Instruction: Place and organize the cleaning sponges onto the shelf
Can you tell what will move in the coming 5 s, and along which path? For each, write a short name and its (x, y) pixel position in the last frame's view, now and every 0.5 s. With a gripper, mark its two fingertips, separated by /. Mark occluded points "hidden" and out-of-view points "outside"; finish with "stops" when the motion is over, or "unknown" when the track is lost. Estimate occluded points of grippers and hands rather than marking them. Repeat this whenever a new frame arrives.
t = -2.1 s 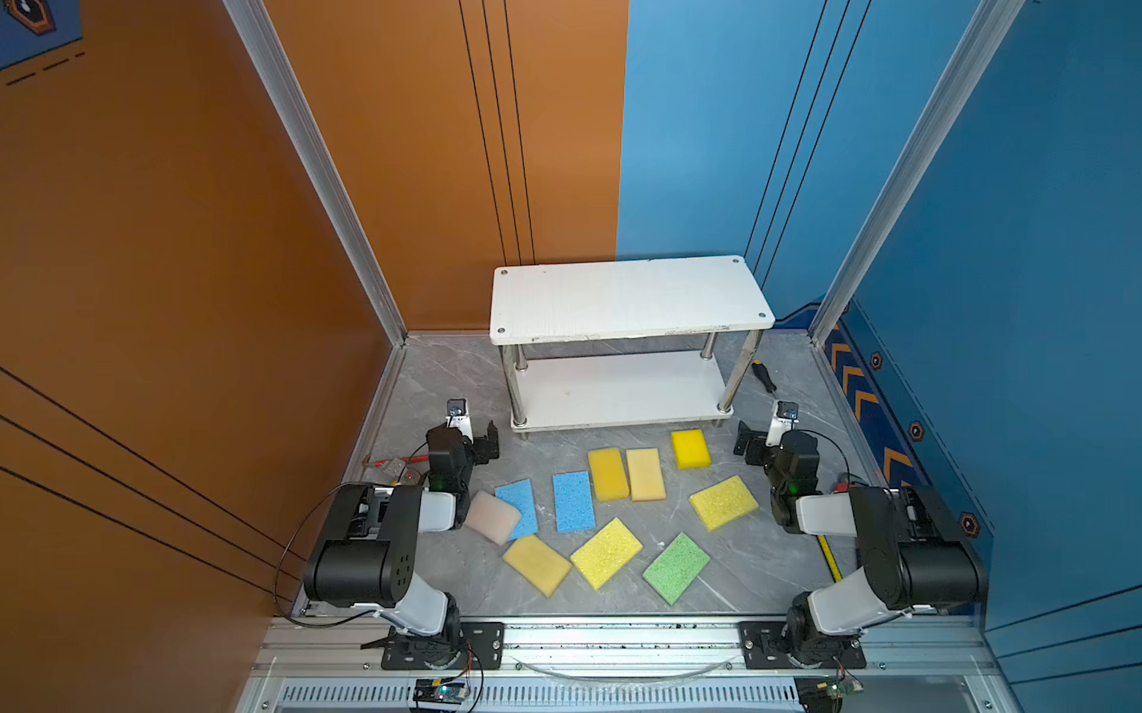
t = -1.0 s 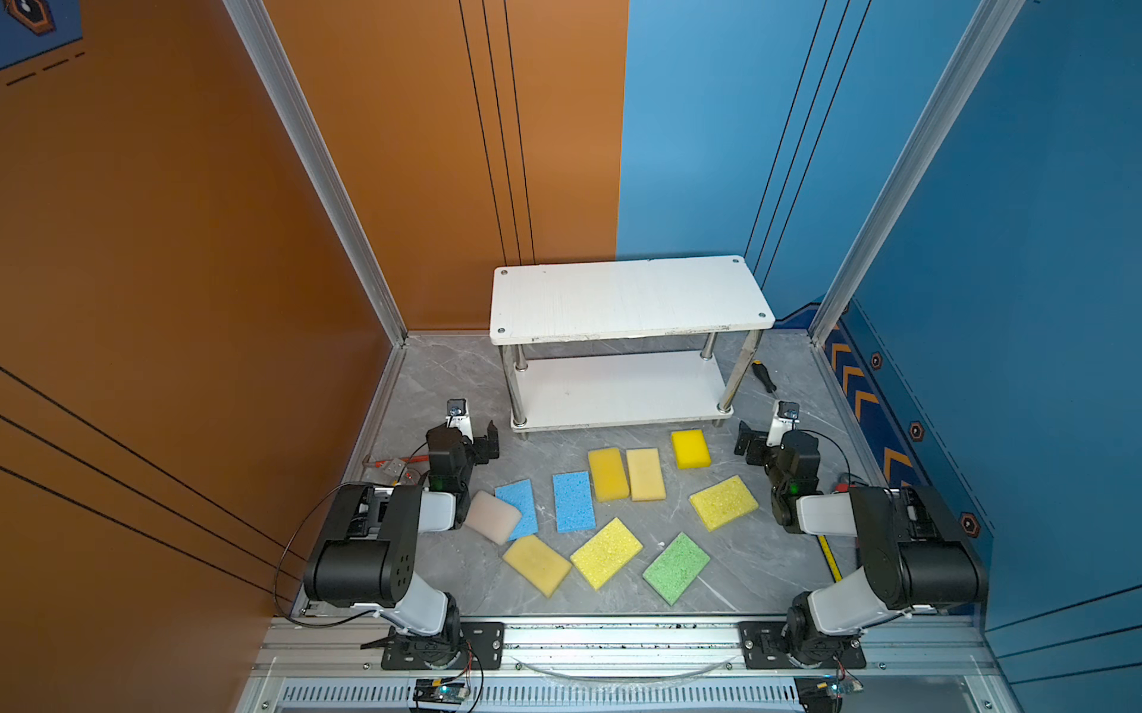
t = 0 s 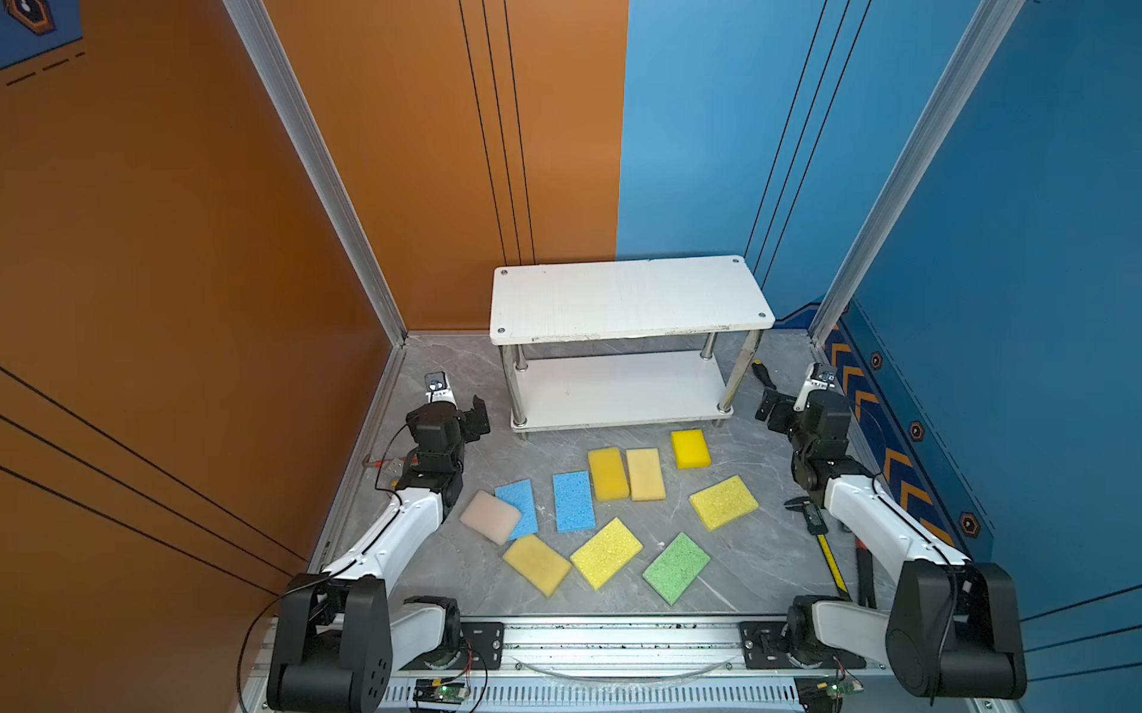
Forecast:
yellow porous sponge: (723, 503) (723, 503) (723, 503) (723, 503) (723, 503) (723, 503) (723, 503) (721, 503) (722, 500) (703, 484) (644, 472)
robot's left gripper: (429, 406)/(476, 398) (443, 424)/(489, 411) (477, 441)/(520, 427) (503, 468)/(547, 456) (522, 481)/(566, 474) (529, 482)/(569, 471) (531, 480)/(570, 469) (532, 481)/(572, 470) (533, 480)/(572, 469) (538, 477)/(576, 466) (585, 471)/(613, 457)
robot's right gripper: (767, 391)/(813, 403) (763, 403)/(808, 421) (731, 411)/(773, 430) (700, 430)/(741, 449) (709, 478)/(744, 503) (725, 490)/(750, 514) (722, 503)/(744, 524) (719, 505)/(736, 521) (727, 511)/(729, 514) (730, 502)/(731, 503) (649, 475)/(650, 475)

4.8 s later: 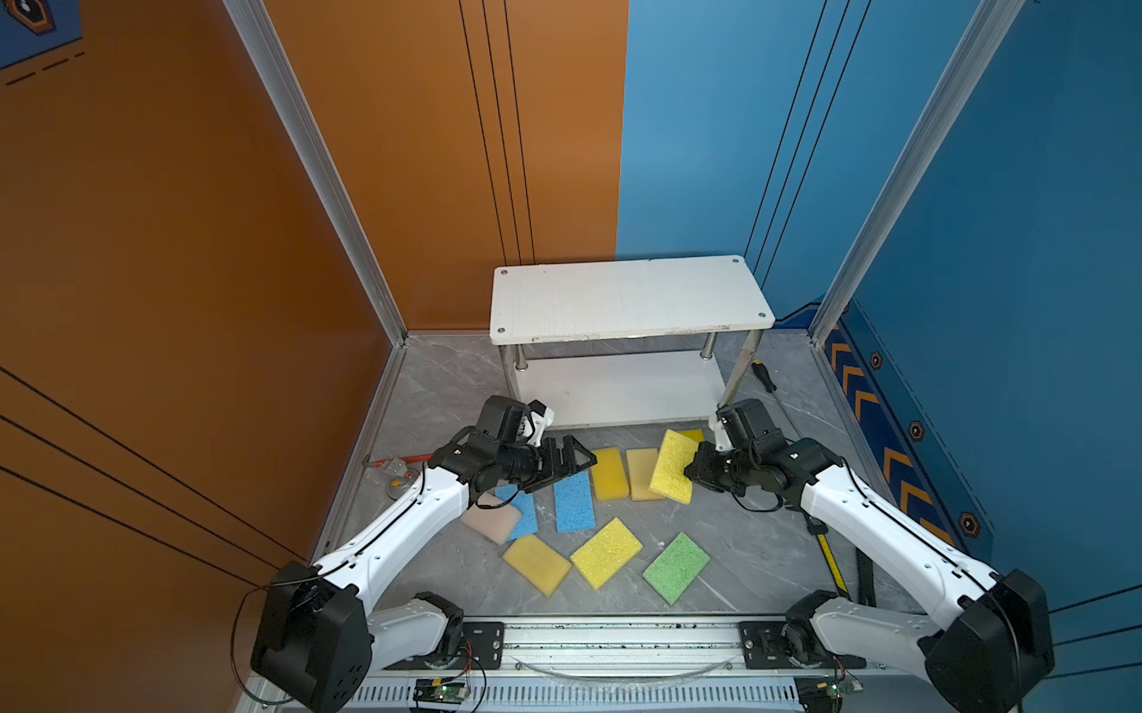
yellow porous sponge: (674, 467) (612, 477) (602, 474) (590, 467) (588, 457) (588, 447) (586, 442) (589, 443) (577, 426) (557, 408) (547, 402)
robot's left gripper: (563, 475)/(596, 461) (591, 468)/(612, 457) (581, 466)/(596, 454) (579, 455)/(582, 452) (576, 444)/(578, 442) (577, 431)/(579, 428) (572, 430)/(574, 428) (567, 439)/(577, 427) (479, 468)/(511, 449) (454, 491)/(490, 469) (453, 494)/(488, 472)
robot's right gripper: (687, 473)/(688, 474) (623, 479)/(624, 479) (613, 477)/(614, 477) (603, 470)/(604, 470) (601, 459)/(621, 471) (587, 456)/(596, 467) (593, 459)/(599, 466) (600, 459)/(602, 463) (586, 433)/(590, 437) (559, 419)/(563, 423) (551, 413)/(556, 417)

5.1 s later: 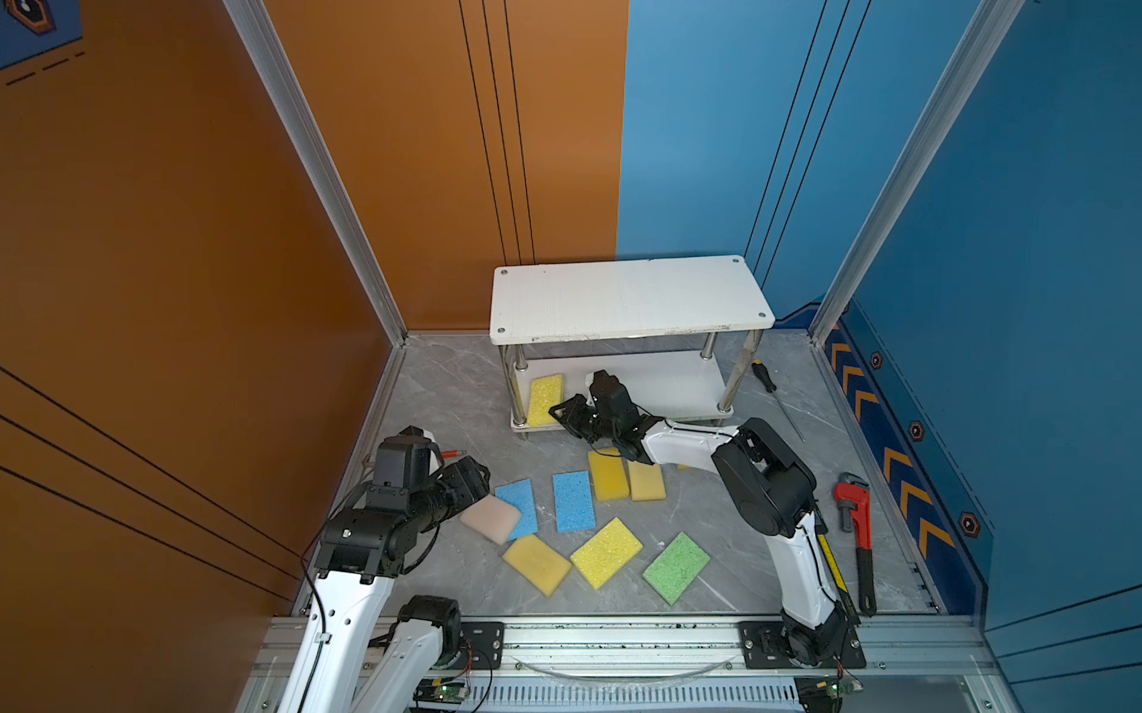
green sponge: (676, 567) (676, 567) (676, 567) (676, 567) (676, 567) (676, 567) (676, 567) (672, 549) (669, 526) (641, 491) (610, 478)
robot's left gripper: (453, 494)/(488, 472) (453, 494)/(489, 473) (453, 495)/(489, 473) (453, 496)/(489, 474) (461, 496)/(497, 477) (532, 514)/(567, 505) (544, 506)/(578, 497) (541, 504)/(575, 494) (536, 499)/(569, 487) (586, 475)/(607, 460) (597, 473)/(612, 460)
robot's right gripper: (551, 410)/(555, 415) (546, 402)/(560, 416) (541, 409)/(564, 419) (546, 416)/(572, 421) (575, 440)/(604, 444) (681, 551)/(709, 564) (684, 572)/(705, 583) (685, 568)/(701, 578) (683, 554)/(685, 555) (651, 482)/(653, 483) (622, 473)/(624, 473)

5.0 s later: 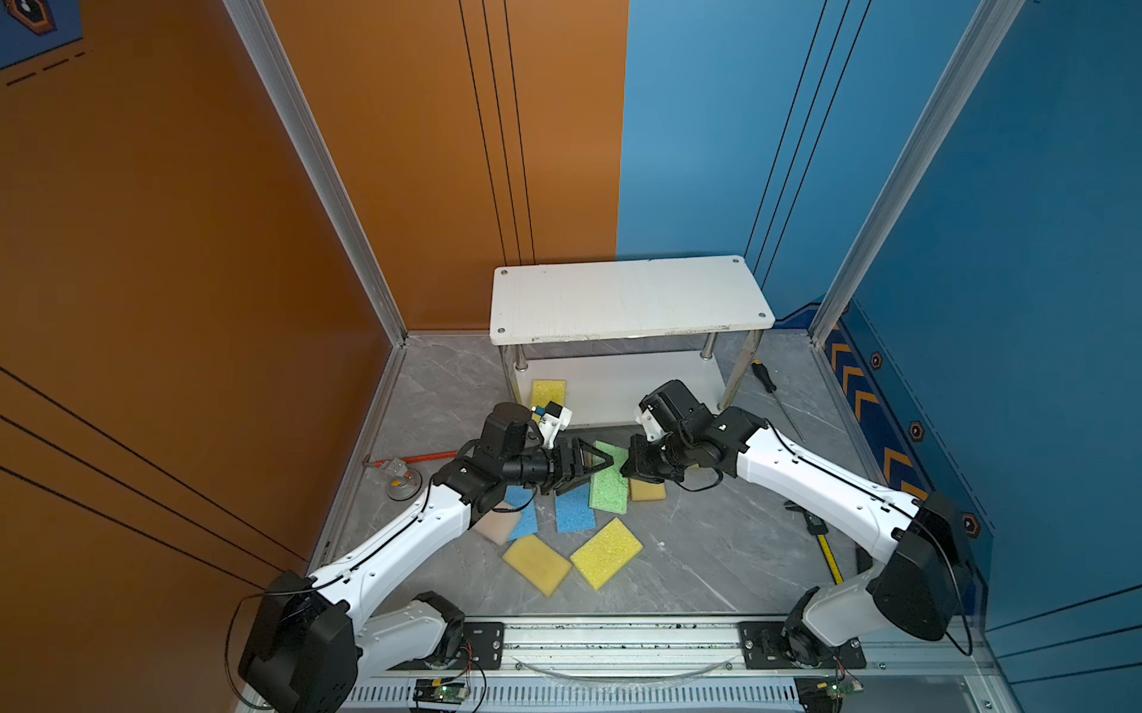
green sponge: (610, 478) (607, 479) (603, 478) (587, 440) (585, 428) (583, 426) (582, 425) (585, 422) (596, 411) (590, 406) (584, 399)
robot's left gripper: (597, 473)/(612, 460) (594, 468)/(602, 462) (591, 467)/(595, 464) (573, 434)/(575, 430) (571, 423)/(572, 418) (569, 421)/(570, 417) (567, 421)/(568, 416) (558, 433)/(561, 410) (507, 481)/(529, 456) (500, 494)/(525, 469) (496, 496)/(521, 471)
robot's right gripper: (622, 473)/(624, 473) (618, 476)/(620, 476) (609, 473)/(631, 477) (612, 451)/(631, 462) (600, 445)/(613, 456) (600, 446)/(611, 456) (602, 448)/(605, 451) (604, 443)/(606, 445) (613, 434)/(615, 436) (602, 426)/(604, 428) (590, 412)/(593, 415)

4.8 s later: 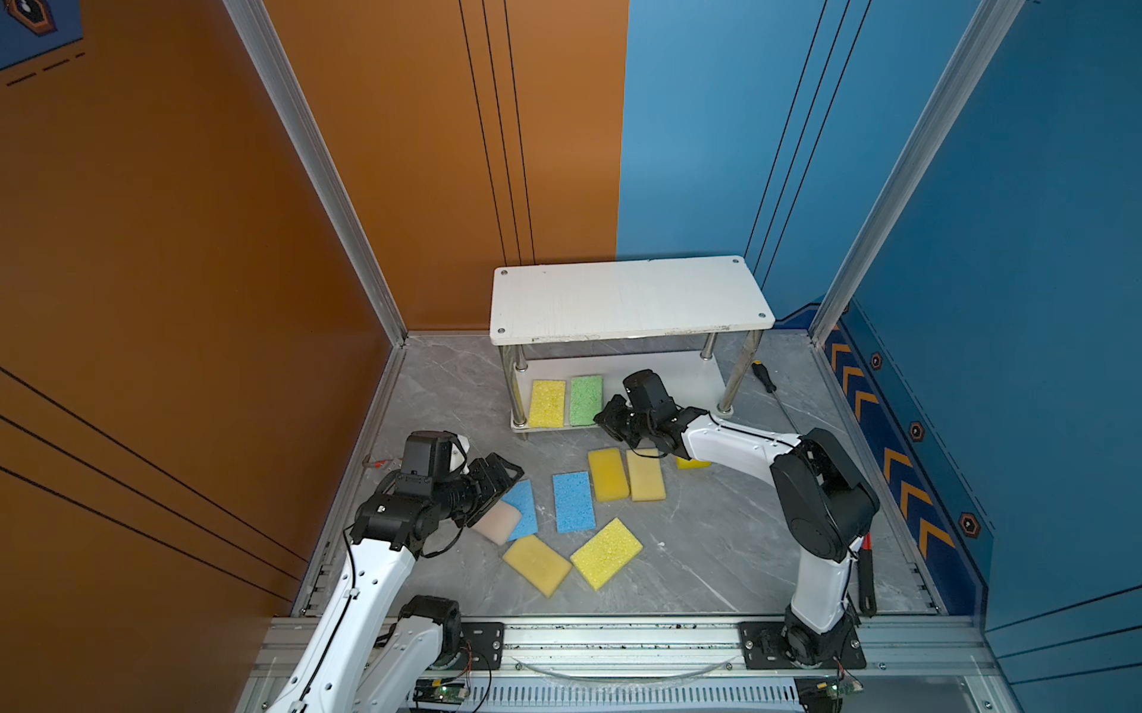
pale orange sponge: (646, 474) (646, 474) (646, 474) (646, 474) (646, 474) (646, 474) (646, 474) (646, 474) (646, 470) (625, 469) (608, 468)
robot's left gripper: (497, 496)/(522, 471) (495, 497)/(520, 472) (494, 497)/(520, 472) (494, 495)/(520, 470) (500, 498)/(528, 475) (523, 505)/(554, 487) (525, 499)/(555, 482) (514, 501)/(543, 480) (516, 501)/(544, 480) (567, 472)/(589, 453) (578, 457)/(595, 440)
robot's right gripper: (596, 418)/(598, 420) (586, 411)/(593, 417) (583, 405)/(599, 421) (587, 406)/(607, 423) (616, 453)/(641, 467) (670, 491)/(692, 501) (656, 487)/(675, 492) (653, 492)/(666, 495) (658, 491)/(661, 492) (649, 486)/(652, 487) (620, 489)/(623, 490)

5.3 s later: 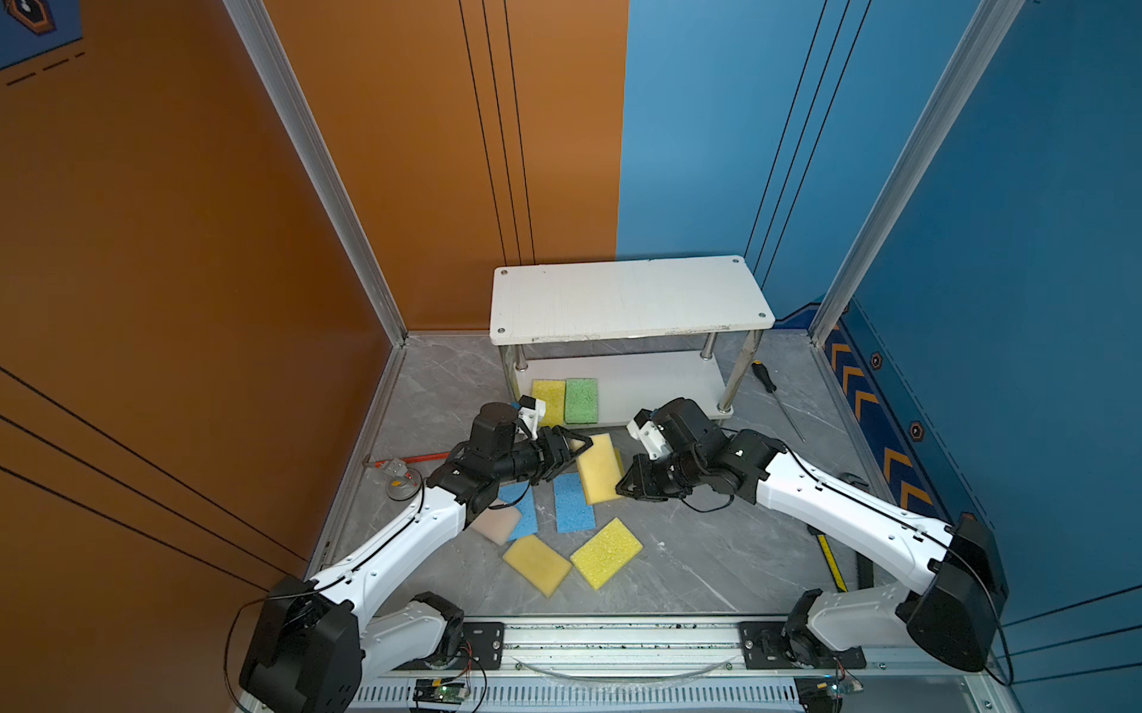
pale orange sponge: (600, 467) (594, 462) (591, 446) (591, 434) (598, 428) (616, 417) (631, 407) (624, 400) (615, 397) stops
robot's left gripper: (580, 454)/(592, 442) (579, 445)/(583, 440) (575, 427)/(578, 421) (573, 418)/(576, 412) (570, 425)/(577, 409) (544, 451)/(567, 427) (506, 473)/(534, 446) (497, 483)/(526, 456) stops
robot's right gripper: (617, 491)/(620, 491) (608, 476)/(625, 480) (609, 454)/(623, 463) (602, 451)/(611, 458) (606, 452)/(610, 455) (627, 439)/(631, 442) (647, 422)/(651, 426) (632, 418)/(636, 422) (619, 410)/(623, 414) (613, 403)/(628, 417) (617, 413)/(637, 429)

